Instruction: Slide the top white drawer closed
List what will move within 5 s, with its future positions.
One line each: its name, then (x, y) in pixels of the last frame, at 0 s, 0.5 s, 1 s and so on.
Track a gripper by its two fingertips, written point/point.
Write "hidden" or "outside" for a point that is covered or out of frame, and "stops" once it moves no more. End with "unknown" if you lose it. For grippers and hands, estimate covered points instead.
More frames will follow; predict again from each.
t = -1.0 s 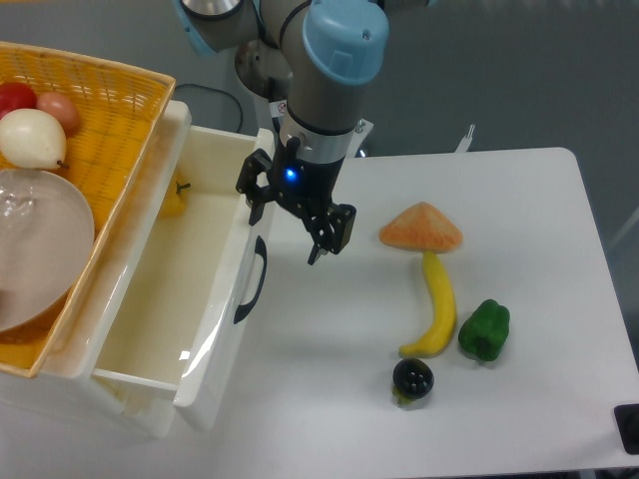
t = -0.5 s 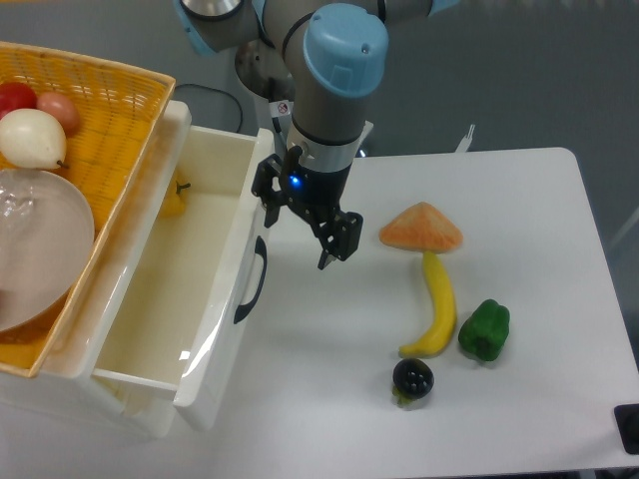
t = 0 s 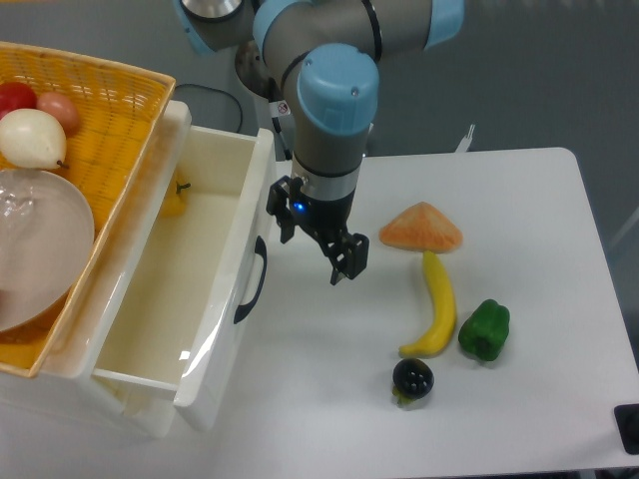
white drawer with black handle: (188, 271) (188, 271) (188, 271) (188, 271) (188, 271) (183, 271) (172, 269) (151, 265) (132, 261) (126, 260) (122, 259)
gripper: (334, 276)/(287, 238) (362, 285)/(314, 251) (368, 287)/(311, 270) (370, 293)/(314, 278) (357, 303)/(301, 288) (337, 312)/(282, 295) (327, 314)/(272, 296) (304, 314)/(250, 293) (285, 313)/(231, 291) (279, 312)/(226, 289) (275, 312)/(223, 288)

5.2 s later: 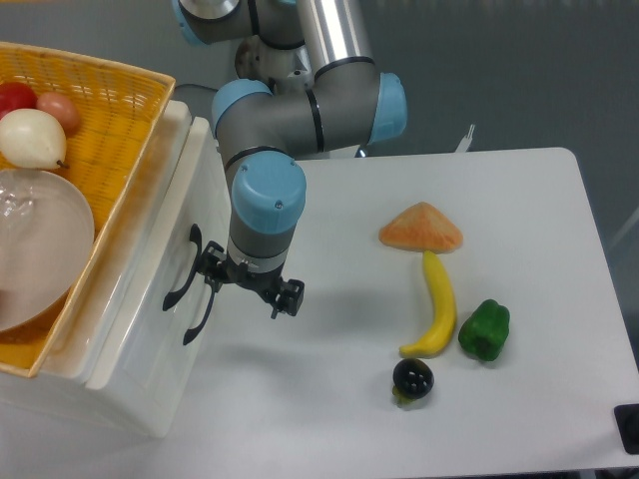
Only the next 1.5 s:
gripper: (274, 313)/(221, 288) (273, 313)/(220, 288) (295, 314)/(242, 290) (358, 302)/(308, 270)

